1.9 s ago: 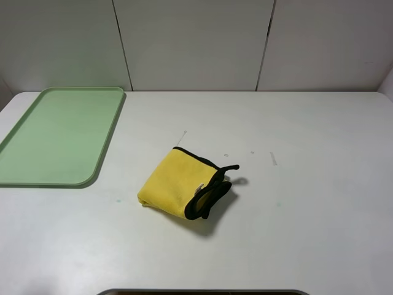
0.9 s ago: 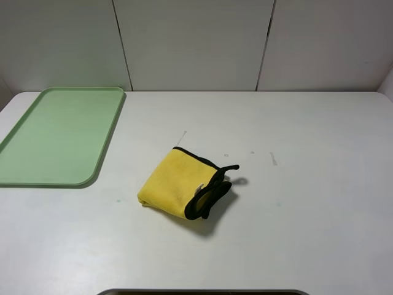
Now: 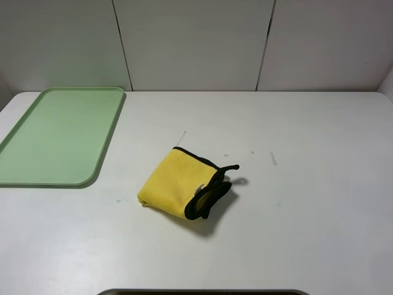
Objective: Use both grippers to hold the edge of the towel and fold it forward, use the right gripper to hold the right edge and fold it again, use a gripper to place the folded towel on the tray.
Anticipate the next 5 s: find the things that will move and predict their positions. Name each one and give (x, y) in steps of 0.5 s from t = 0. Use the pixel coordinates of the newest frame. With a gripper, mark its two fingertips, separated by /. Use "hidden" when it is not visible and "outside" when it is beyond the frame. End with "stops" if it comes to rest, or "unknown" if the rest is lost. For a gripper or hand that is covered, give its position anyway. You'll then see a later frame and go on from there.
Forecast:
left gripper: outside outside outside outside outside outside (82, 148)/(37, 166) (113, 162)/(70, 174) (150, 166)/(109, 172) (172, 169)/(133, 172) (176, 168)/(137, 171)

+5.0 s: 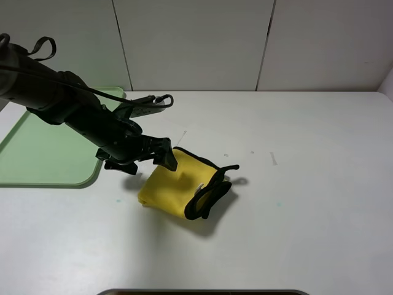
yellow towel with black trim: (183, 183) (183, 183) (183, 184) (182, 184) (181, 185) (168, 175) (140, 162) (110, 142) (87, 130) (71, 130) (69, 139)
left gripper: (176, 168)/(136, 171) (179, 175)/(142, 177) (169, 179)/(151, 179) (161, 179)/(157, 179) (160, 181)/(156, 180) (148, 165)/(144, 165) (121, 152)/(118, 152) (94, 130)/(91, 131) (72, 118)/(69, 118) (55, 120)/(51, 120) (55, 127)/(51, 128)

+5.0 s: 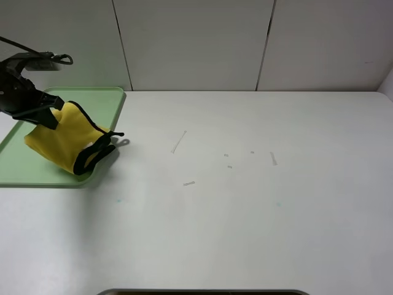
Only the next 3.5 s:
yellow towel with black trim: (69, 139) (68, 150) stops
left gripper: (55, 127)/(51, 128) (67, 131)/(32, 130) (57, 133)/(15, 126) (45, 124)/(1, 119) (36, 141)/(0, 145) (26, 159)/(0, 172) (3, 197)/(0, 215) outside

